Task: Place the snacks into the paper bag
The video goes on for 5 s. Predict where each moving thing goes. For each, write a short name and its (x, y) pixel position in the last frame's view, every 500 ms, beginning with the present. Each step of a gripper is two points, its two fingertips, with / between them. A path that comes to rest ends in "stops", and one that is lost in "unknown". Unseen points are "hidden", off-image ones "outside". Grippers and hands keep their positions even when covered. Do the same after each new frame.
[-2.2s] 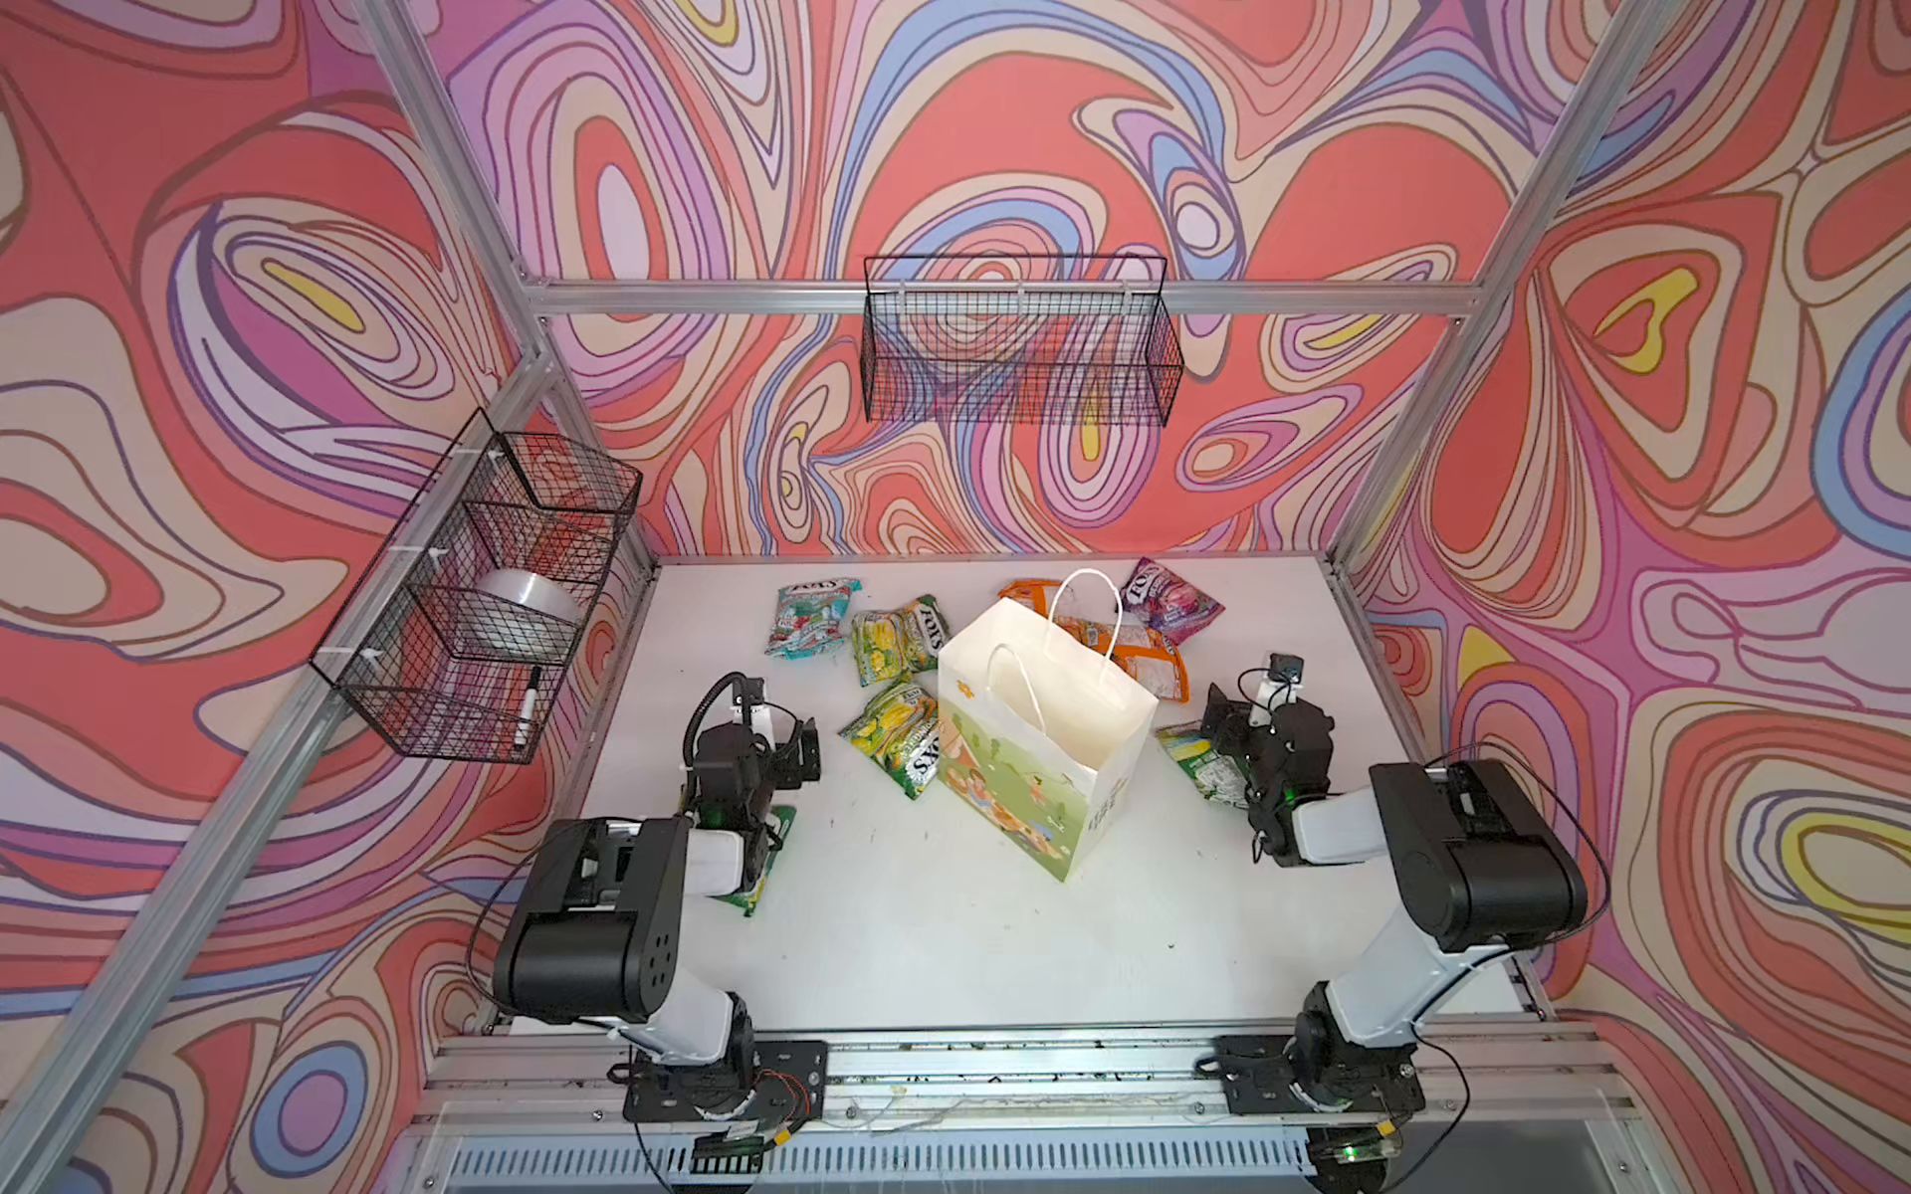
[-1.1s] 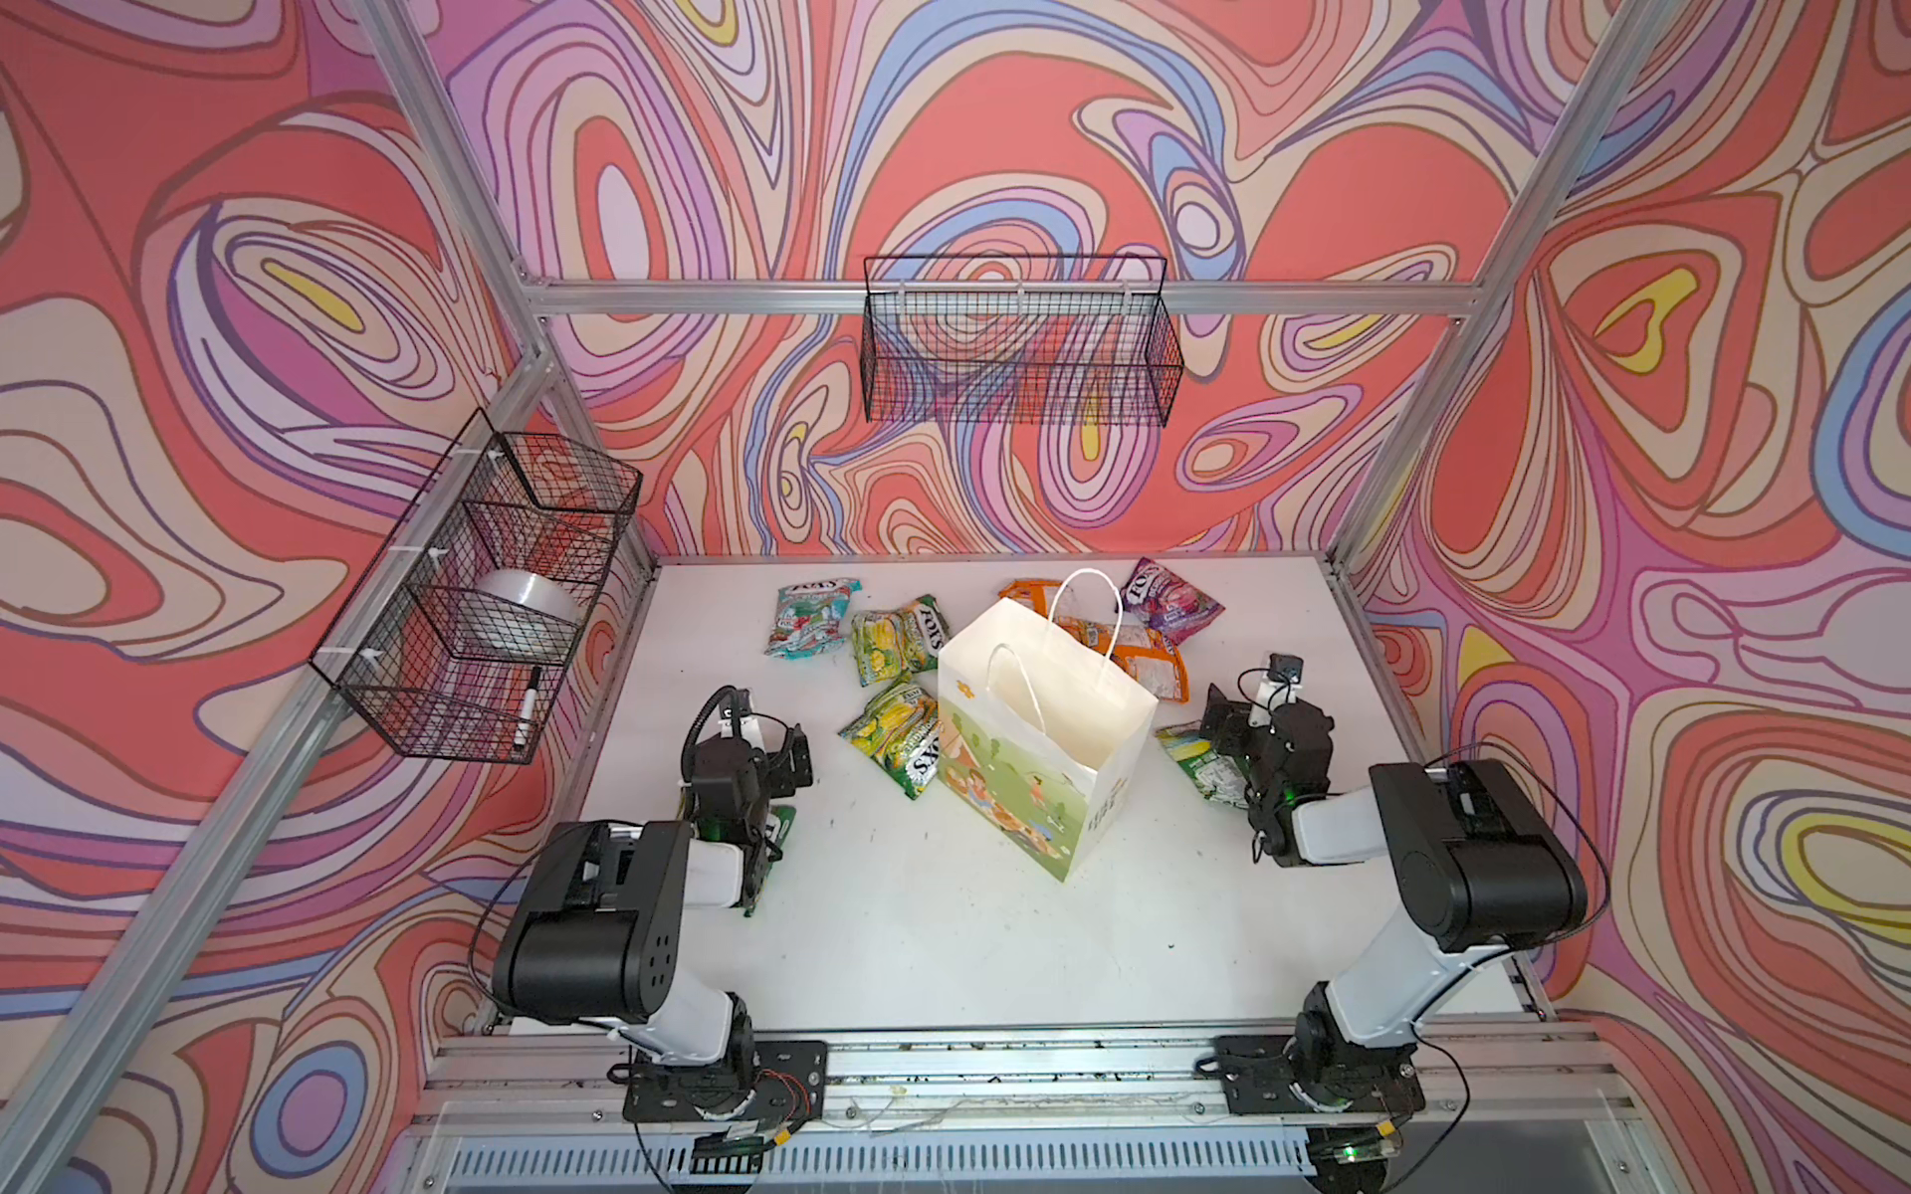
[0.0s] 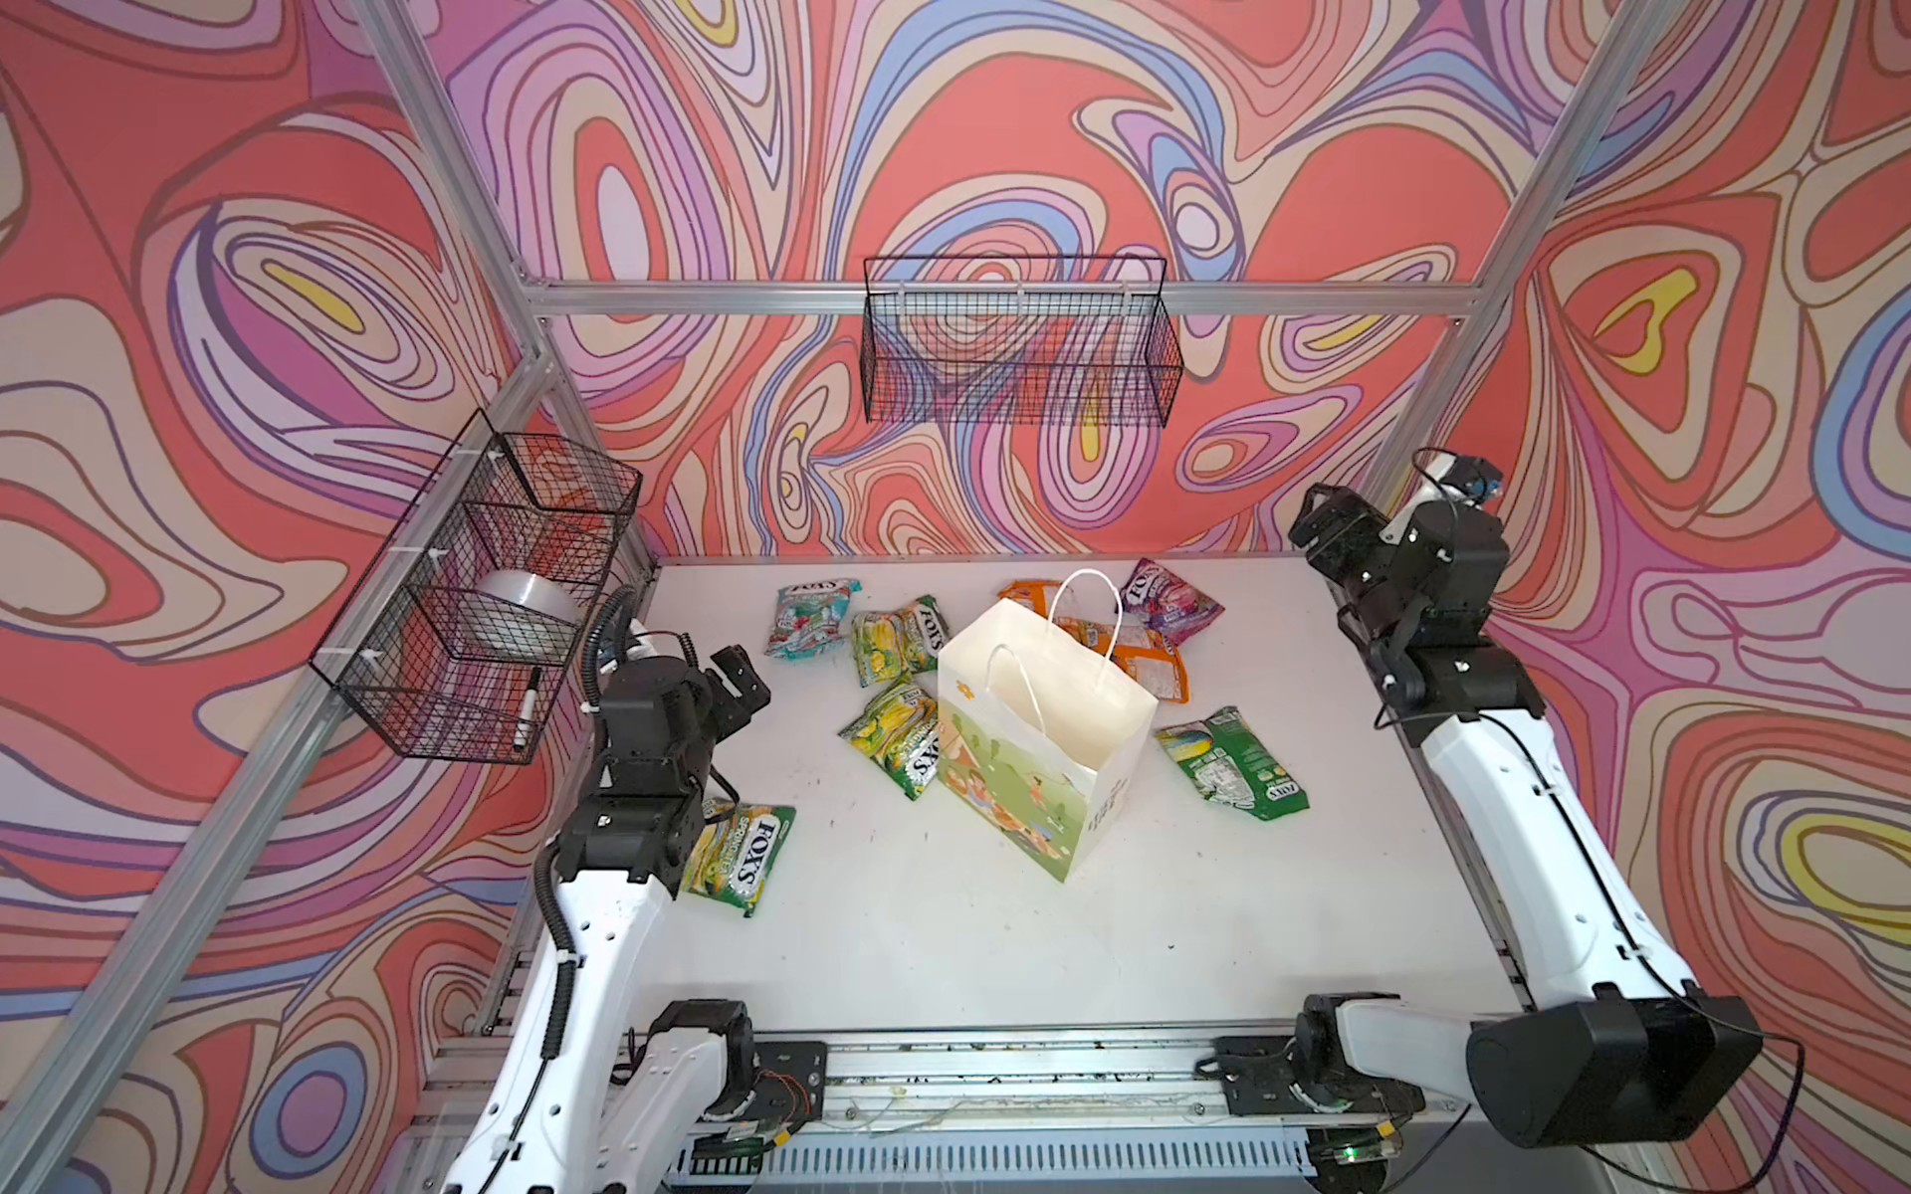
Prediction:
green and yellow Fox's candy packet: (737, 854) (737, 854) (737, 854) (737, 854) (737, 854) (737, 854) (738, 853) (741, 849) (742, 825) (745, 741) (856, 587)
robot's left gripper: (668, 698)/(738, 653) (704, 819)/(774, 768) (717, 826)/(782, 772) (702, 827)/(770, 772) (656, 879)/(726, 813) (666, 891)/(717, 820) (688, 883)/(730, 815) (701, 879)/(731, 823) (721, 837)/(730, 821) (715, 745)/(727, 730) (808, 578)/(825, 568)
robot's right gripper: (1311, 489)/(1371, 532) (1081, 637)/(1150, 631) (1100, 641)/(1169, 624) (1085, 680)/(1135, 666) (1102, 677)/(1102, 676) stops

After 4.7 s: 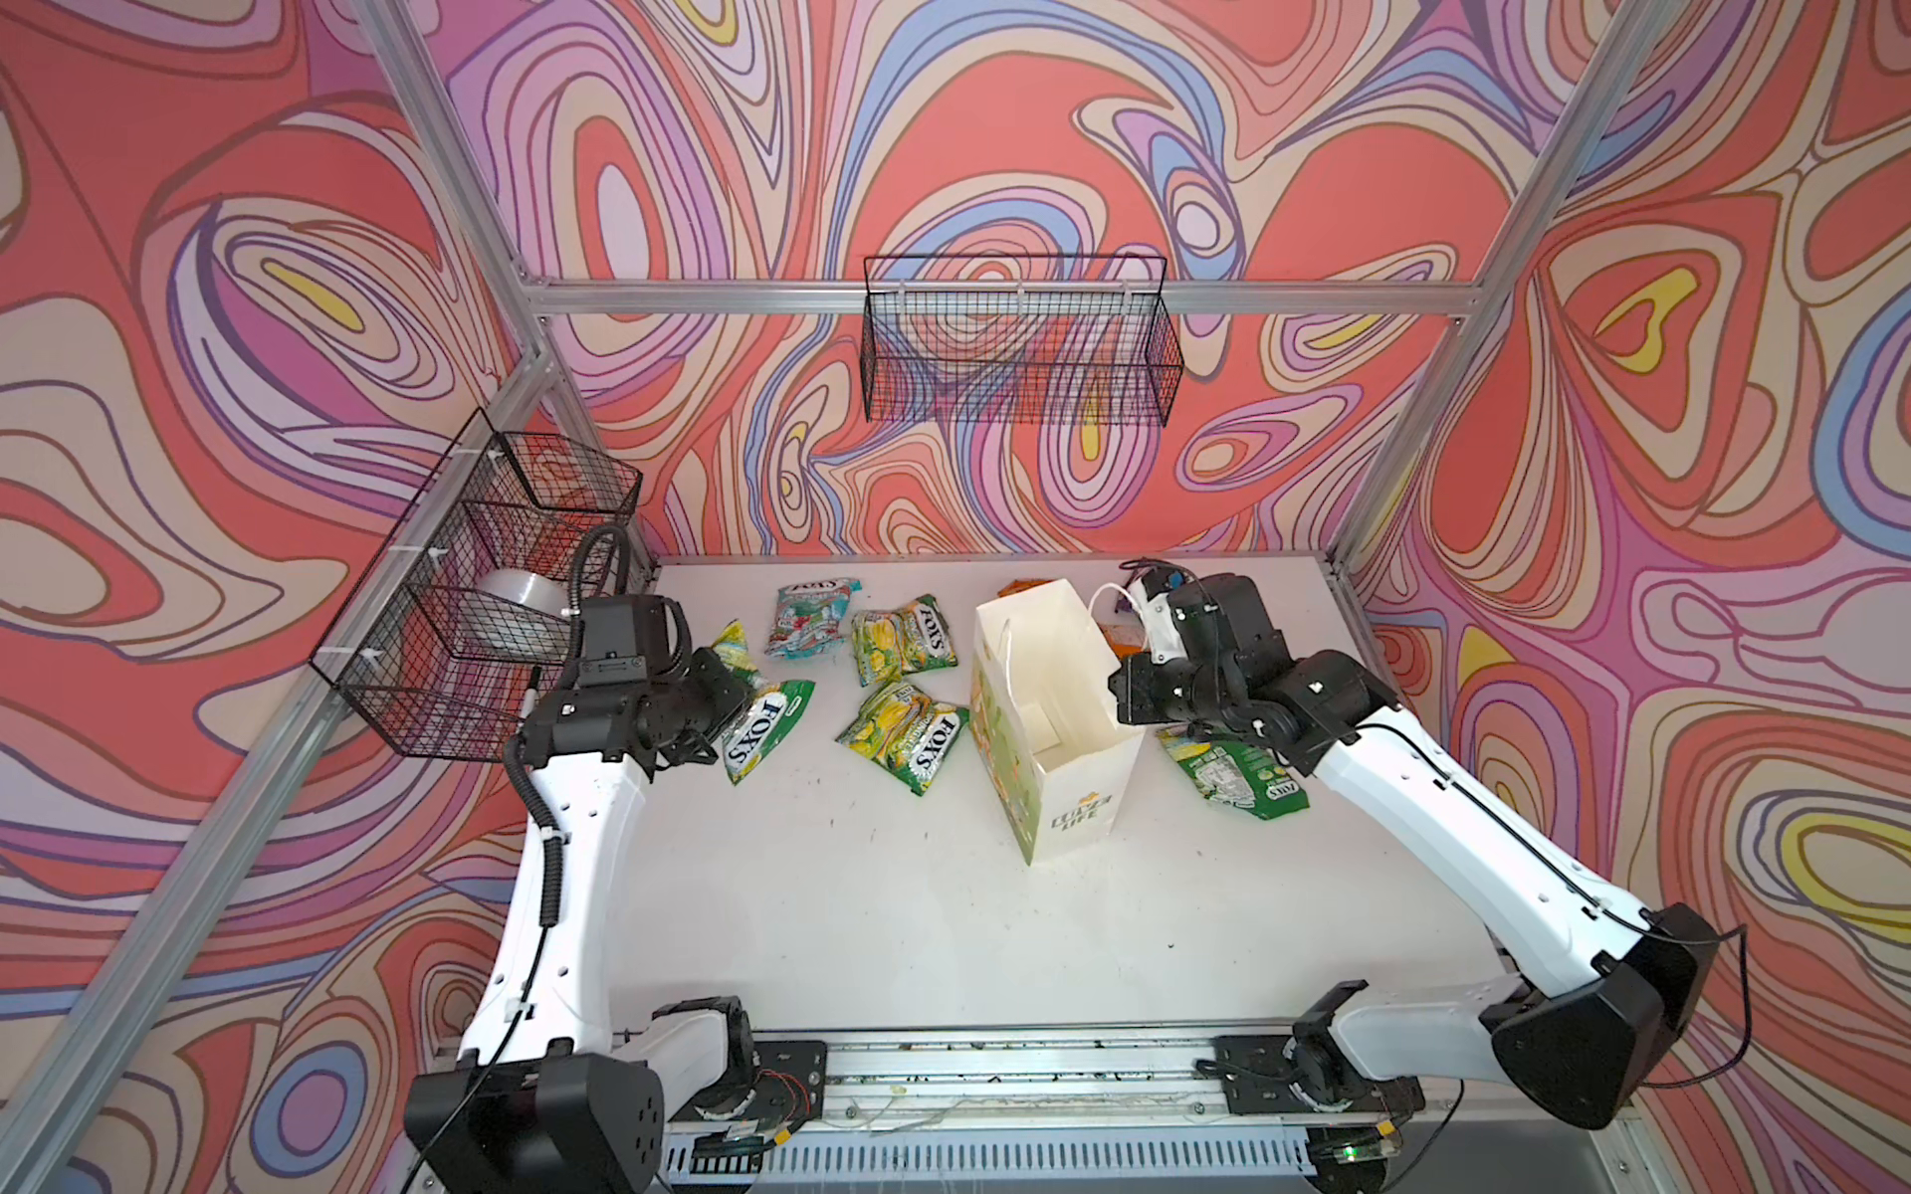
white printed paper bag: (1054, 716) (1057, 710) (1057, 713) (1059, 713) (1060, 713) (1062, 712) (1067, 710) (1073, 710) (1083, 712) (1102, 718) (1121, 728)
green and yellow Fox's candy packet: (746, 704) (911, 528) (1090, 584) (1073, 624) (1064, 666) (1059, 712) (1056, 721) (1061, 713) (1070, 715) (1088, 720) (1109, 728)
robot's left gripper: (730, 704)/(744, 690) (897, 531)/(915, 524) (1091, 574)/(1109, 570) (1056, 617)/(1075, 612) (1048, 659)/(1067, 655) (1039, 677)/(1076, 669) (1058, 623)/(1121, 607) (1060, 558)/(1133, 543) (886, 491)/(962, 494) (820, 643)/(901, 629) (805, 714)/(881, 695)
robot's right gripper: (1111, 682)/(1111, 682) (1114, 681)/(1114, 681) (1110, 684)/(1110, 684) (1116, 681)/(1116, 681) (1117, 681)/(1117, 681) (1120, 679)/(1120, 679) (1123, 681)/(1123, 681) (1132, 682)/(1132, 682) (1141, 683)/(1141, 683) (1163, 688)/(1163, 688) (1164, 673)/(1220, 688)

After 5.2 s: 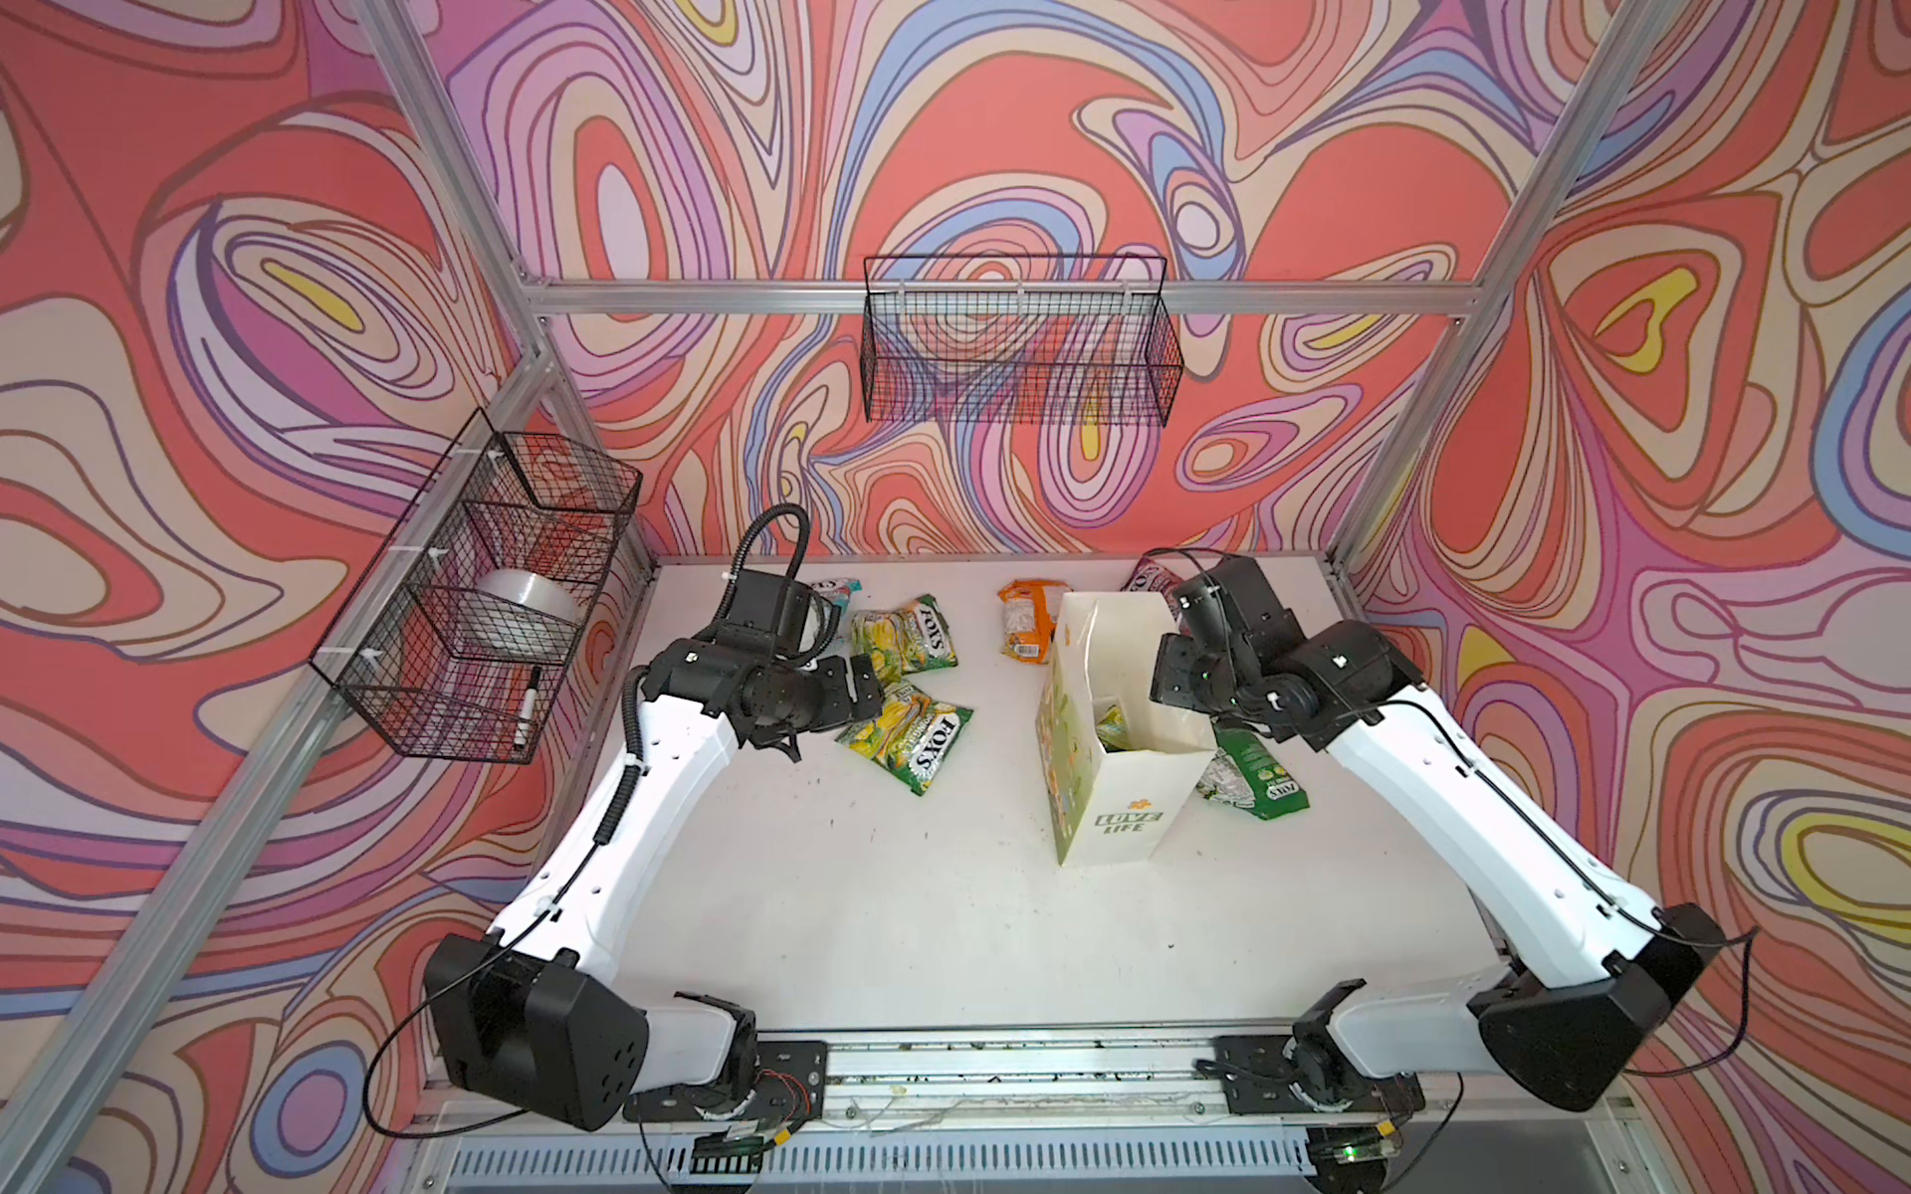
green and yellow Fox's candy packet: (905, 734) (905, 734) (905, 734) (908, 735) (905, 736) (888, 729) (861, 710) (818, 698) (839, 585) (1006, 504) (1158, 559)
robot's left gripper: (804, 718)/(878, 698) (827, 740)/(895, 722) (858, 759)/(917, 718) (870, 767)/(918, 722) (879, 760)/(910, 729) (871, 739)/(885, 724) (851, 713)/(866, 698) (793, 709)/(813, 695) (815, 598)/(835, 586) (977, 515)/(998, 507) (1129, 565)/(1151, 560)
robot's right gripper: (1159, 669)/(1214, 680) (1178, 674)/(1178, 674) (1164, 677)/(1164, 677) (1159, 681)/(1159, 681) stops

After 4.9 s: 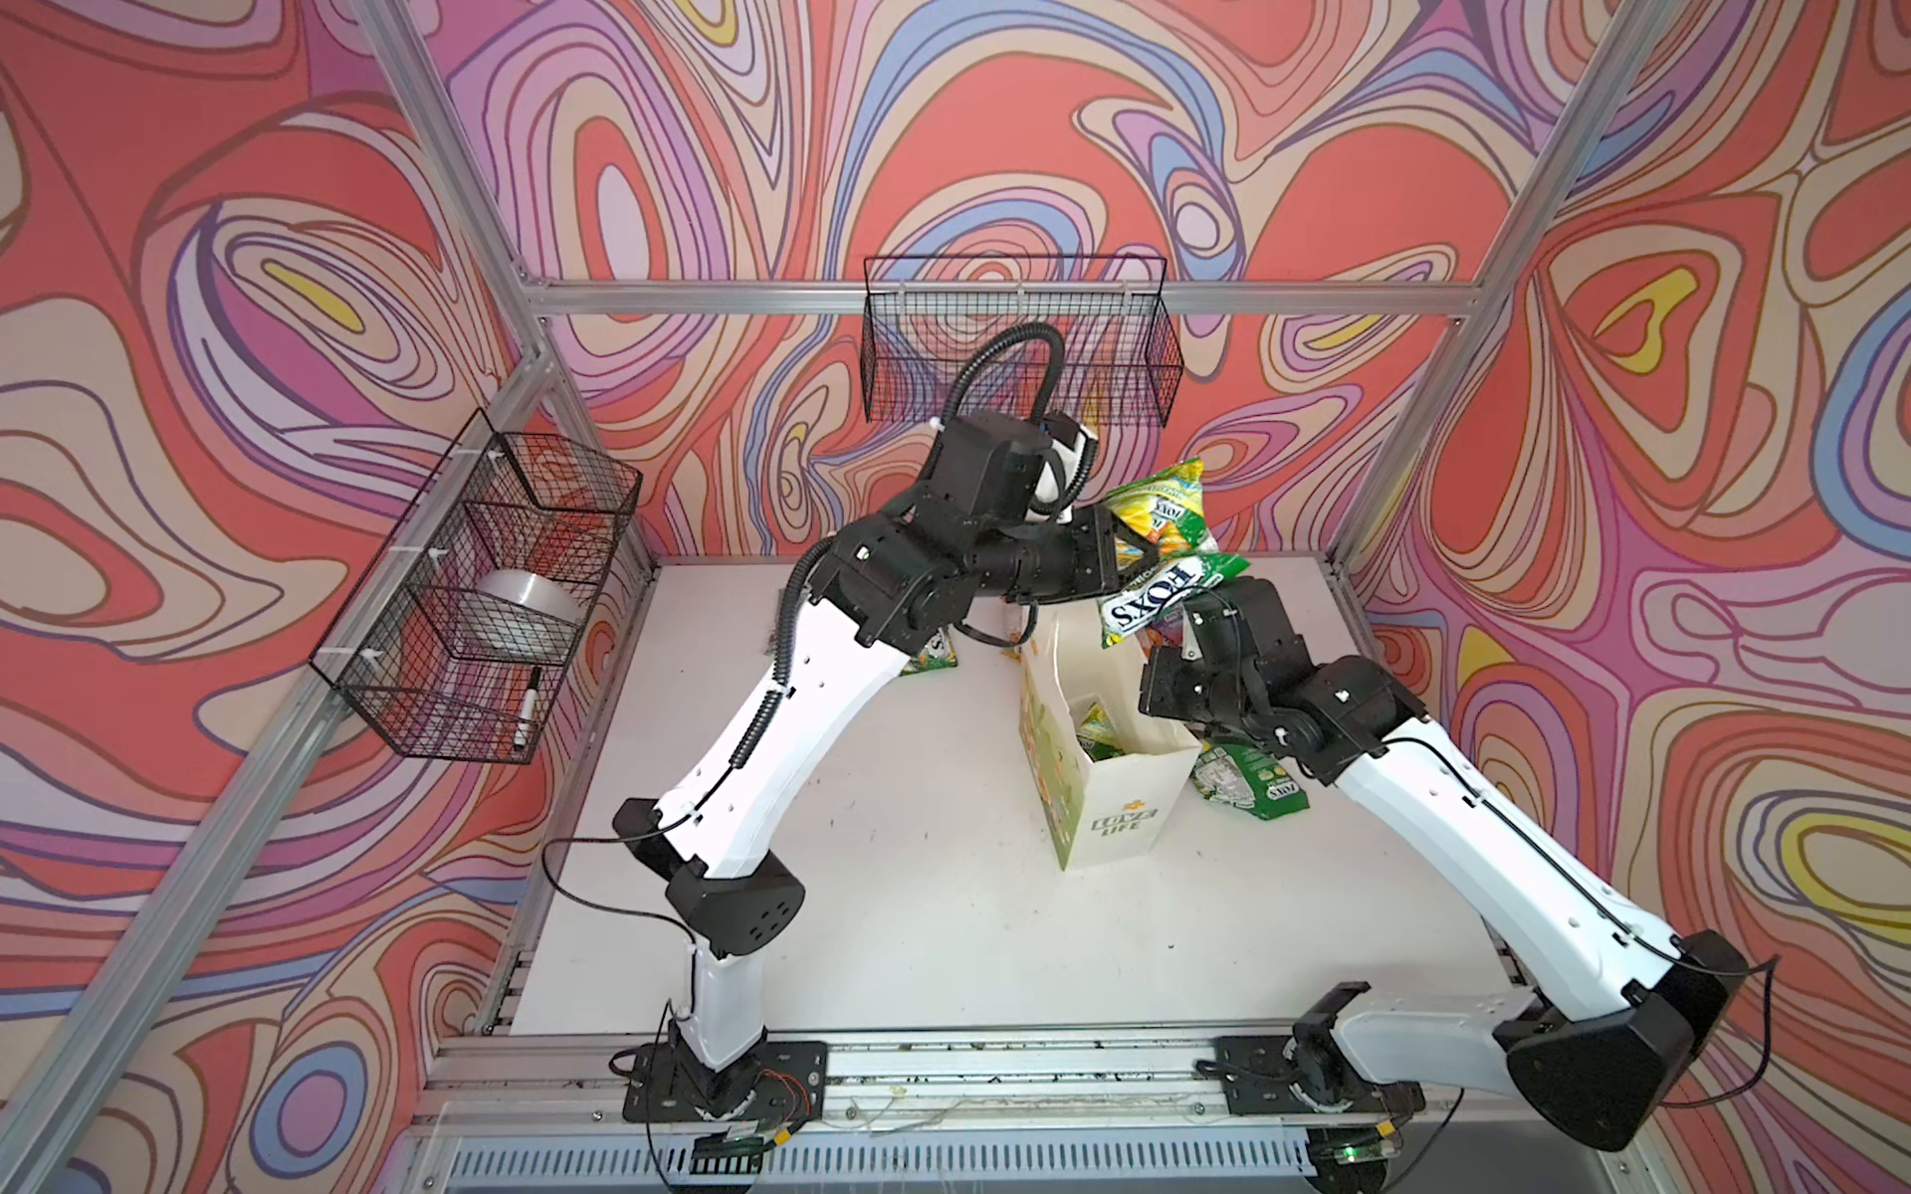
green and yellow Fox's candy packet: (1162, 552) (1135, 603) (1099, 627) (1099, 634) (1099, 642) (1095, 657) (1088, 682) (1078, 716) stops
robot's left gripper: (1130, 560)/(1153, 555) (1113, 609)/(1132, 601) (1076, 630)/(1096, 624) (1093, 628)/(1116, 626) (1080, 643)/(1104, 640) (1064, 650)/(1093, 648) (1045, 643)/(1104, 638) (1027, 579)/(1102, 574) (890, 582)/(980, 576) (811, 630)/(896, 614) (794, 672)/(867, 646)
robot's right gripper: (1147, 675)/(1147, 675) (1153, 681)/(1153, 681) (1145, 675)/(1145, 675) (1143, 676)/(1143, 676) (1144, 676)/(1144, 676) (1145, 676)/(1145, 676) (1149, 674)/(1149, 674) (1150, 675)/(1150, 675) (1138, 660)/(1185, 670) (1154, 680)/(1190, 687) (1173, 697)/(1173, 697)

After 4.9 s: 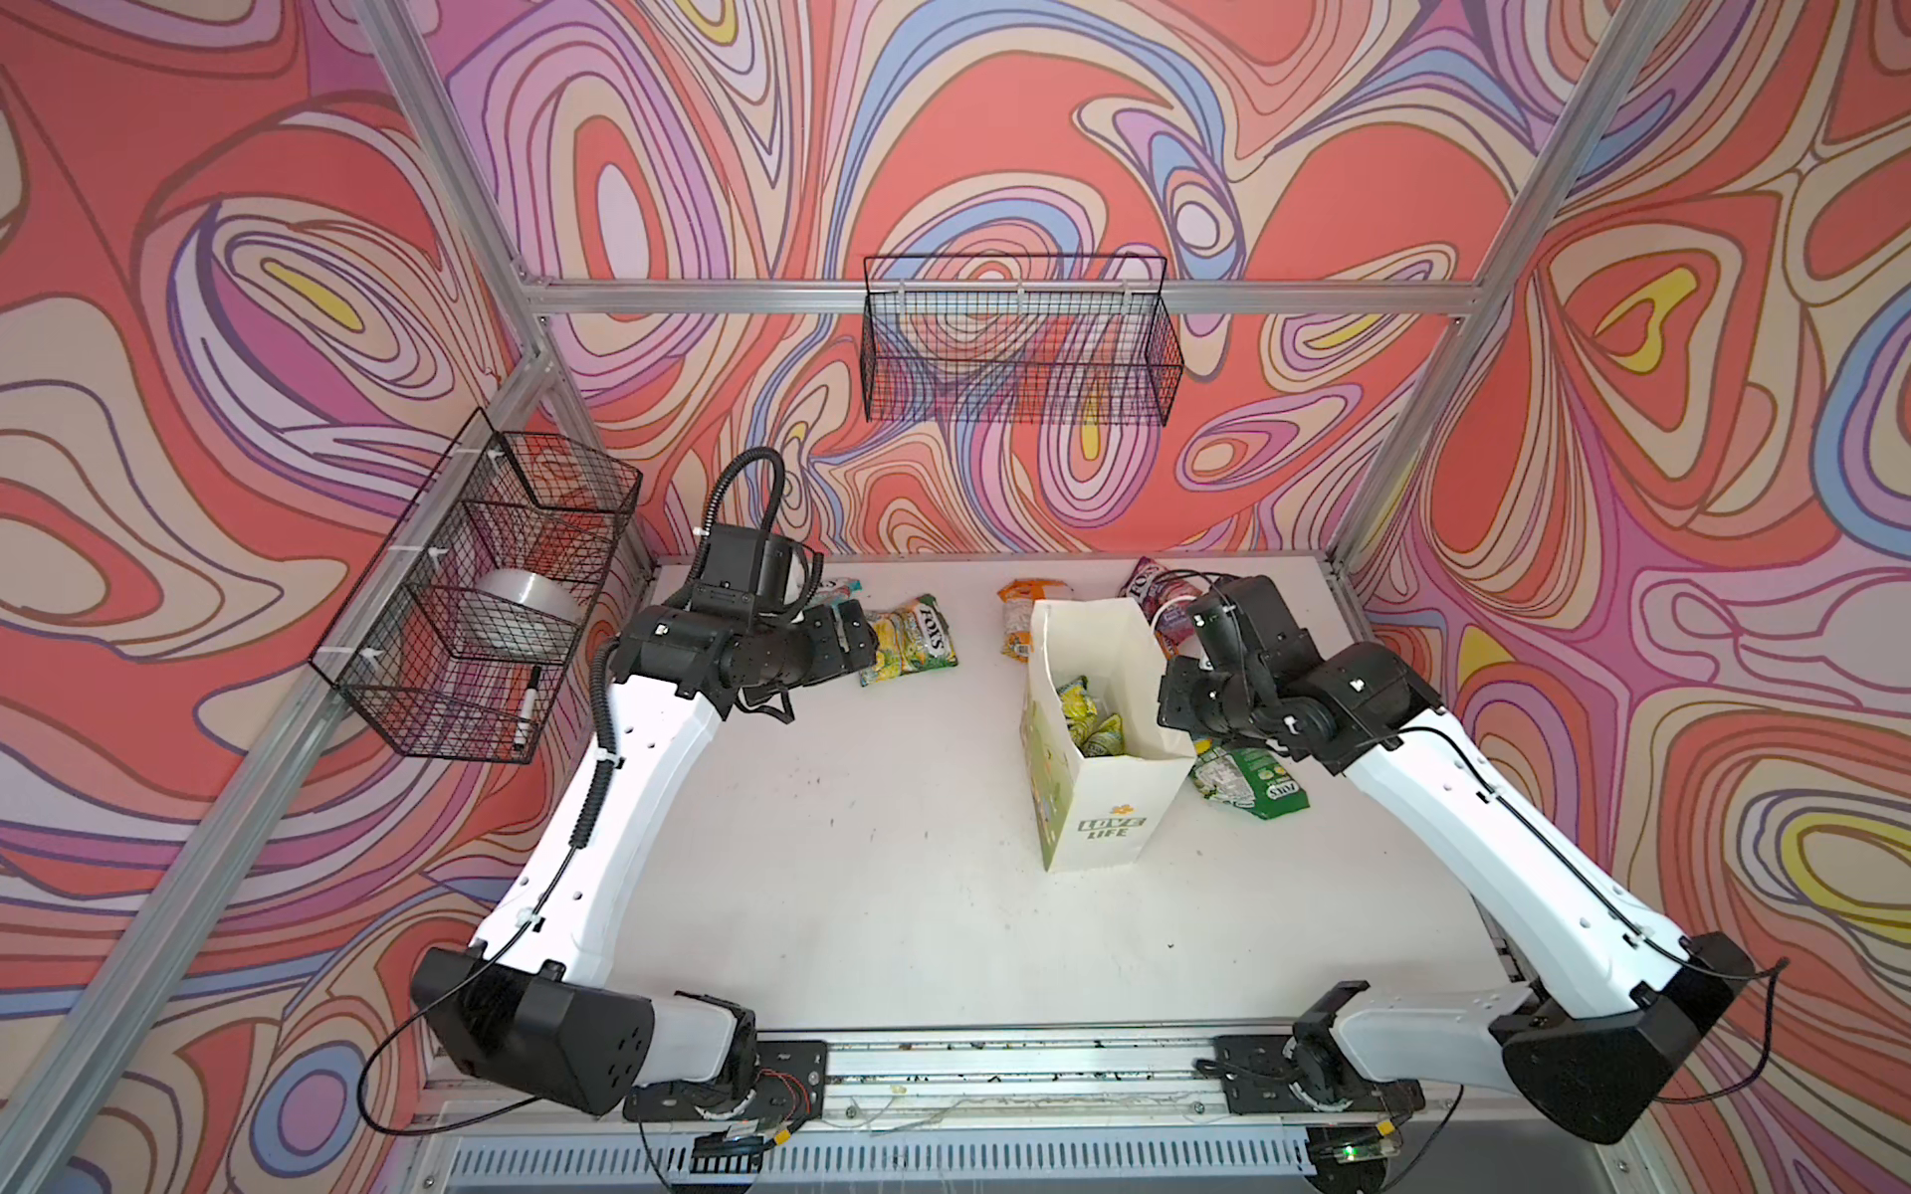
teal Fox's candy packet: (812, 618) (812, 618) (812, 618) (810, 618) (807, 618) (804, 615) (801, 611) (815, 661) (840, 749) (864, 836) (871, 858)
robot's left gripper: (797, 668)/(872, 642) (797, 656)/(864, 641) (789, 606)/(850, 602) (788, 617)/(834, 611) (802, 615)/(815, 613) (795, 605)/(799, 604) (786, 598)/(790, 596) (819, 596)/(825, 593) (869, 542)/(877, 539) (826, 714)/(905, 696) (820, 876)/(891, 832)

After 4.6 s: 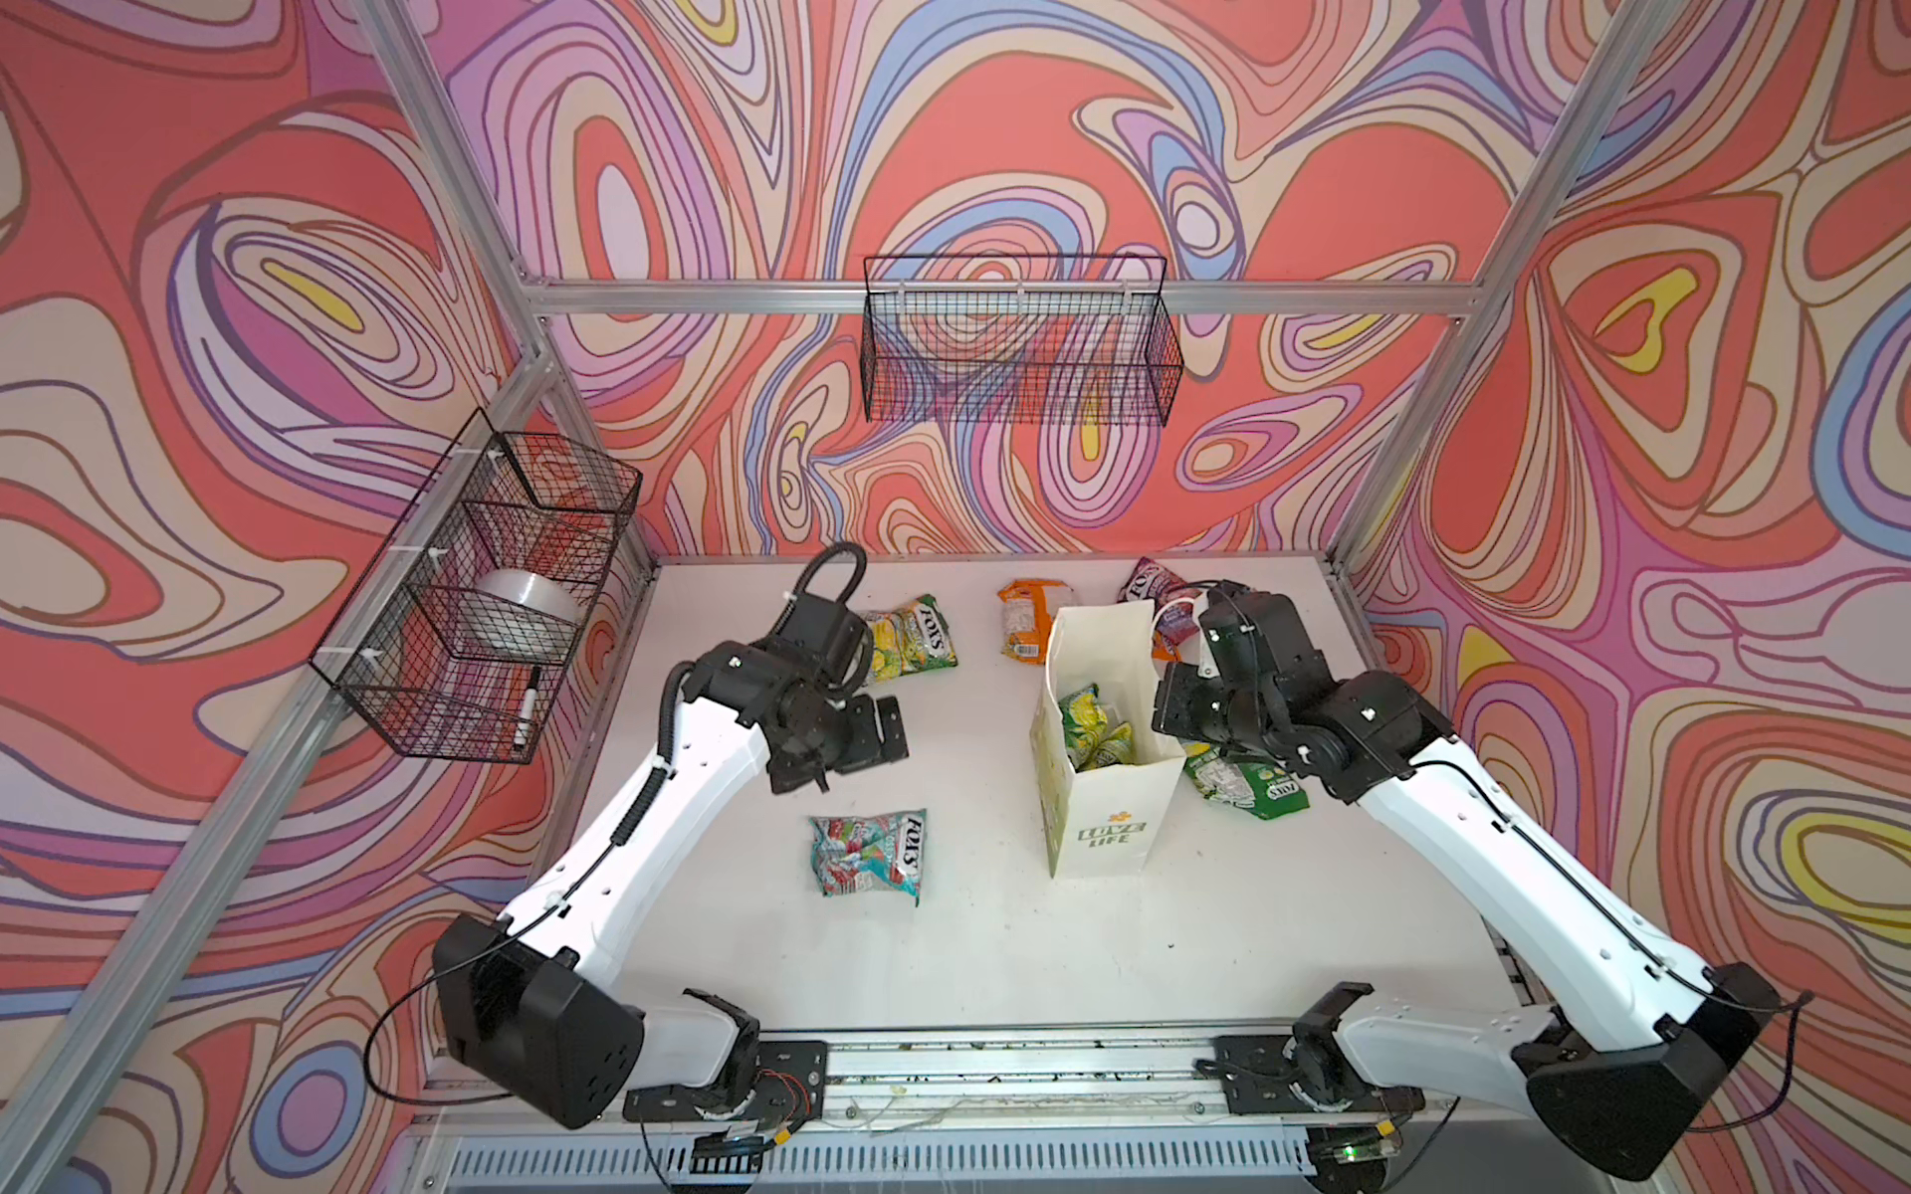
teal Fox's candy packet: (869, 854) (872, 859) (874, 865) (883, 863) (884, 848) (872, 811) (859, 721) (922, 589) (1114, 584) (1133, 646) (1108, 695)
robot's left gripper: (819, 771)/(898, 748) (829, 871)/(898, 828) (829, 886)/(897, 847) (848, 875)/(897, 848) (866, 841)/(884, 833) (853, 815)/(866, 811) (836, 711)/(849, 707) (900, 578)/(913, 575) (1106, 595)/(1120, 596) (1119, 645)/(1132, 647) (1100, 681)/(1113, 685)

